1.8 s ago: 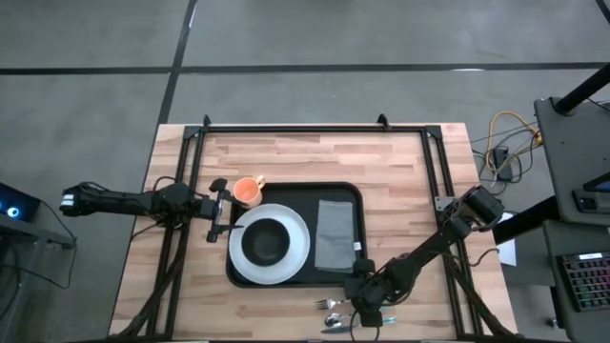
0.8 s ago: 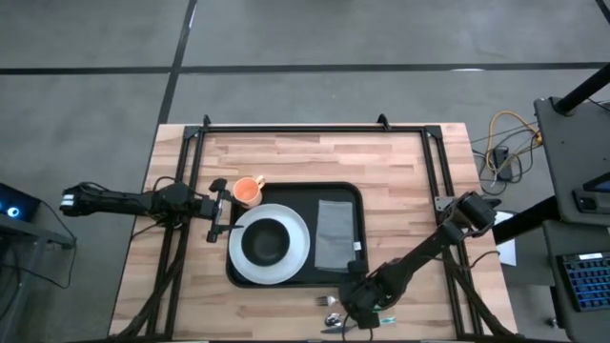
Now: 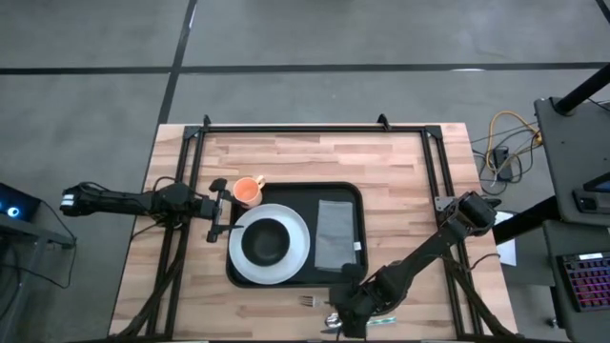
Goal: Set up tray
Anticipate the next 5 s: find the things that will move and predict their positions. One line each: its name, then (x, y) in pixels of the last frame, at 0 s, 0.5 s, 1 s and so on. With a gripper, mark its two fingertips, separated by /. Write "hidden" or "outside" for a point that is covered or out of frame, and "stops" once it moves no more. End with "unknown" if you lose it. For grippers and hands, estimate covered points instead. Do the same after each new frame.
fork with teal patterned handle: (334, 302) (333, 284) (333, 266) (333, 250) (333, 243) (334, 236) stops
robot's right gripper: (338, 305)/(338, 304) (333, 295)/(333, 295) (330, 267)/(331, 267) (334, 251)/(334, 251) (333, 242)/(333, 242) (333, 236)/(334, 236) stops

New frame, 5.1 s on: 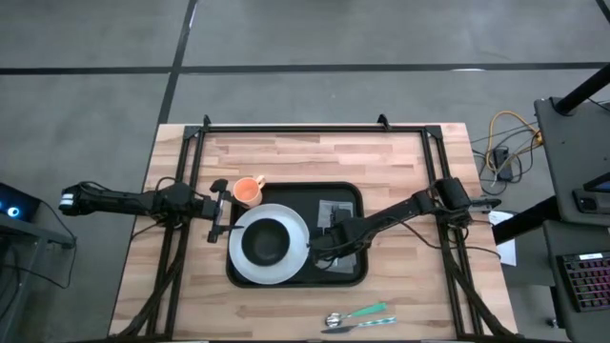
robot's right gripper: (331, 236)/(337, 236) (325, 232)/(330, 230) (312, 243)/(316, 238) (319, 265)/(320, 260) (340, 291)/(340, 284) (358, 311)/(357, 306) (364, 316)/(361, 305) (369, 318)/(366, 307) (370, 314)/(370, 311) (369, 315)/(368, 312) (362, 307)/(362, 304)

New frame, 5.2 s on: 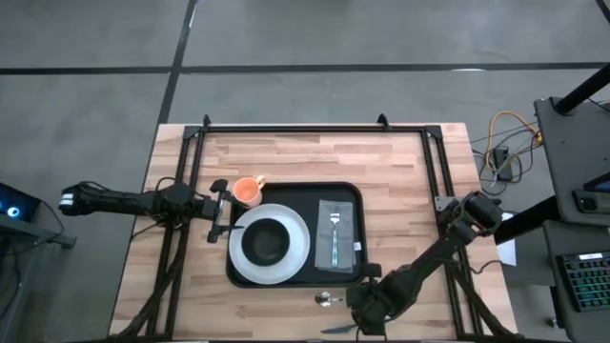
spoon with green handle: (347, 300) (345, 291) (344, 277) (342, 260) (340, 242) (338, 239) (325, 237) stops
robot's right gripper: (360, 303)/(360, 300) (357, 299)/(357, 296) (353, 288)/(355, 286) (348, 268)/(350, 267) (339, 255)/(342, 255) (336, 253)/(338, 253) (319, 249)/(322, 249) stops

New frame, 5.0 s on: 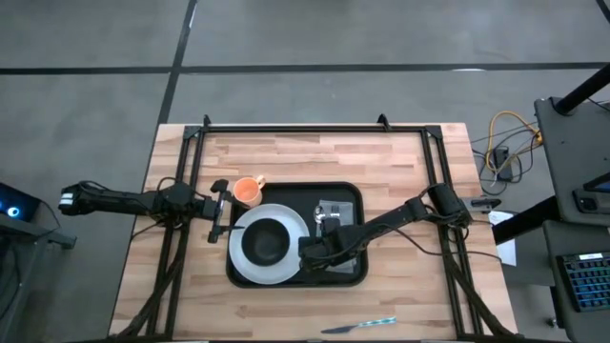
knife with teal patterned handle: (359, 325) (359, 325) (359, 325) (359, 325) (359, 325) (359, 325) (357, 325) (355, 326) (351, 319) (346, 302) (343, 283)
robot's right gripper: (319, 246)/(325, 246) (307, 249)/(313, 246) (311, 281)/(314, 275) (339, 302)/(341, 295) (361, 322)/(361, 314) (369, 330)/(368, 321) (370, 331)/(370, 321) (371, 326)/(371, 325) (354, 322)/(354, 322) (341, 307)/(341, 307) (344, 290)/(345, 290)

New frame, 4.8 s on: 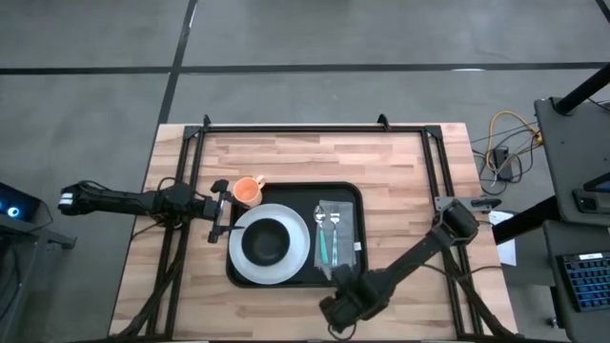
knife with teal patterned handle: (343, 293) (343, 272) (343, 255) (344, 241) (346, 239) stops
robot's right gripper: (343, 296)/(343, 296) (346, 282)/(346, 282) (342, 257)/(343, 257) (346, 246)/(347, 246) (344, 246)/(345, 246) (347, 243)/(347, 243) (348, 241)/(349, 241) (348, 243)/(352, 243) (348, 241)/(355, 242) (339, 238)/(345, 237) (322, 231)/(326, 227)

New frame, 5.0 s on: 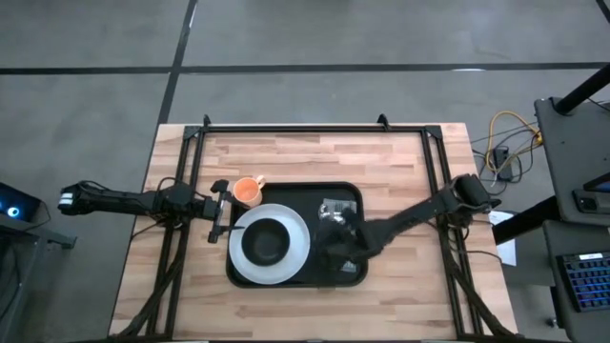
robot's right gripper: (320, 234)/(323, 230) (312, 256)/(312, 251) (315, 236)/(314, 231) (340, 219)/(340, 215) (368, 213)/(367, 209) (382, 213)/(381, 207) (383, 215)/(382, 210) (381, 221)/(380, 216) stops

